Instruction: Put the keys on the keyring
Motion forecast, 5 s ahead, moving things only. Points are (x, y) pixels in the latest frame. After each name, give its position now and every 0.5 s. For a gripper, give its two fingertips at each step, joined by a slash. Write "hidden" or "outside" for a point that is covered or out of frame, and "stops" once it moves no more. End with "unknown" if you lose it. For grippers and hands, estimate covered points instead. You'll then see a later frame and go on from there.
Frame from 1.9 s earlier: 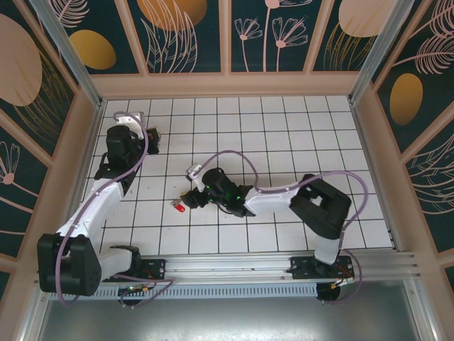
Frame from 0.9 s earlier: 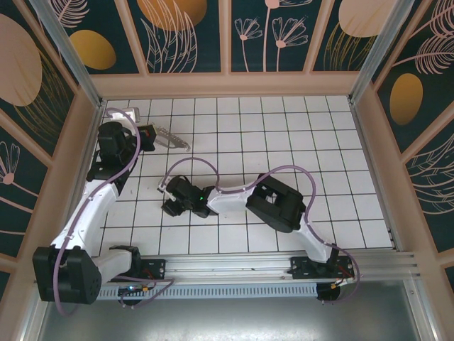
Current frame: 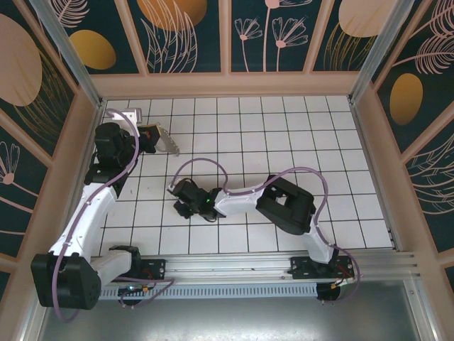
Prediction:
metal plate with keyrings: (167, 142) (174, 148) (181, 155) (183, 163) (177, 176) (186, 176) (182, 179) (181, 179) (181, 176) (180, 176) (186, 177)
key with red tag: hidden hidden (216, 212) (216, 212) (216, 212) (216, 212) (216, 212) (216, 212) (216, 212) (218, 208) (223, 199)
robot's left gripper: (156, 126)/(157, 126) (163, 130)/(163, 130) (168, 138)/(169, 138) (173, 152)/(174, 152) (174, 164)/(174, 164) (172, 165)/(173, 165) stops
robot's right gripper: (180, 204)/(184, 201) (204, 206)/(208, 203) (217, 204)/(224, 199) (216, 203)/(228, 192) (222, 208)/(232, 197) (216, 201)/(225, 191) (217, 208)/(224, 200) (218, 207)/(223, 201) (219, 207)/(222, 203) (220, 207)/(222, 205) (223, 204)/(223, 204)

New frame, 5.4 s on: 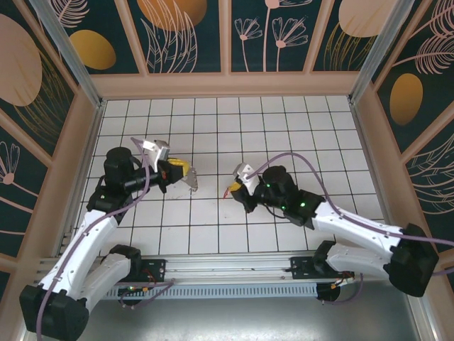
metal plate with keyrings: (190, 179) (201, 191) (214, 203) (216, 204) (216, 201) (213, 197) (212, 196) (212, 200) (211, 205) (212, 201) (212, 201)
key with red tag: (227, 191) (233, 192) (225, 190) (220, 189) (217, 190) stops
robot's left gripper: (188, 165)/(188, 165) (204, 182)/(204, 182) (209, 183)/(209, 183) stops
robot's right gripper: (230, 189)/(230, 189) (236, 190)/(236, 190) (226, 186)/(226, 186) (219, 185)/(219, 185) (217, 186)/(217, 186) (218, 184)/(218, 184) (218, 185)/(218, 185) (217, 185)/(217, 185) (216, 186)/(216, 186) stops

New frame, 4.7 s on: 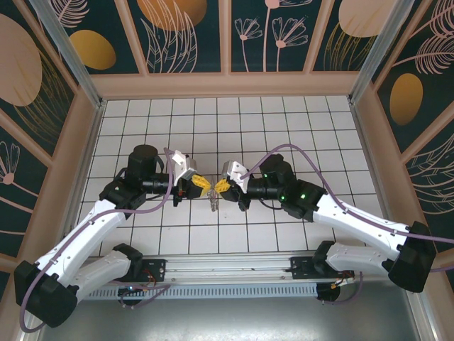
robot's right gripper: (216, 189)/(216, 189) (217, 191)/(217, 191) (217, 189)/(217, 189) (220, 189)/(220, 189) (220, 192)/(221, 189) (221, 194)/(223, 188) (222, 185)/(224, 180) (217, 191)/(218, 185) (215, 191)/(216, 185) (214, 185)/(214, 185) (215, 179)/(215, 179)

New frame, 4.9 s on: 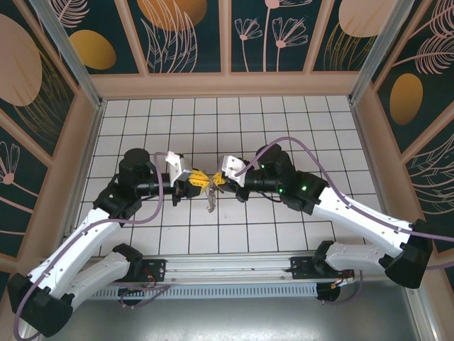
metal plate with keyrings: (211, 196) (214, 197) (212, 198) (210, 200) (209, 203) (215, 198) (220, 196) (220, 195) (219, 194) stops
robot's left gripper: (208, 180)/(209, 183) (214, 180)/(214, 181) (215, 181)/(215, 182) (216, 180)/(216, 181) (216, 181)/(216, 181) (218, 175)/(219, 179) (220, 178)/(220, 178) (223, 176)/(223, 177) (223, 177)/(223, 177) (221, 175)/(222, 176) (219, 175)/(220, 177)
robot's right gripper: (215, 180)/(215, 180) (218, 181)/(218, 181) (219, 181)/(219, 181) (218, 184)/(219, 180) (217, 186)/(217, 186) (221, 181)/(221, 181) (223, 181)/(223, 181) (225, 181)/(226, 177) (224, 181)/(225, 176) (224, 177)/(224, 177) (222, 177)/(222, 177)

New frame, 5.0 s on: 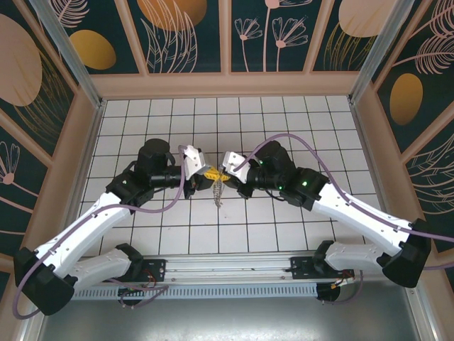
robot's right gripper: (222, 177)/(222, 176) (222, 178)/(222, 177) (226, 176)/(227, 174) (227, 178)/(228, 173) (227, 174)/(227, 174) (224, 176)/(225, 172) (230, 178)/(234, 168) (225, 178)/(227, 171) (224, 176)/(224, 176) (222, 175)/(222, 175) (221, 179)/(221, 179)

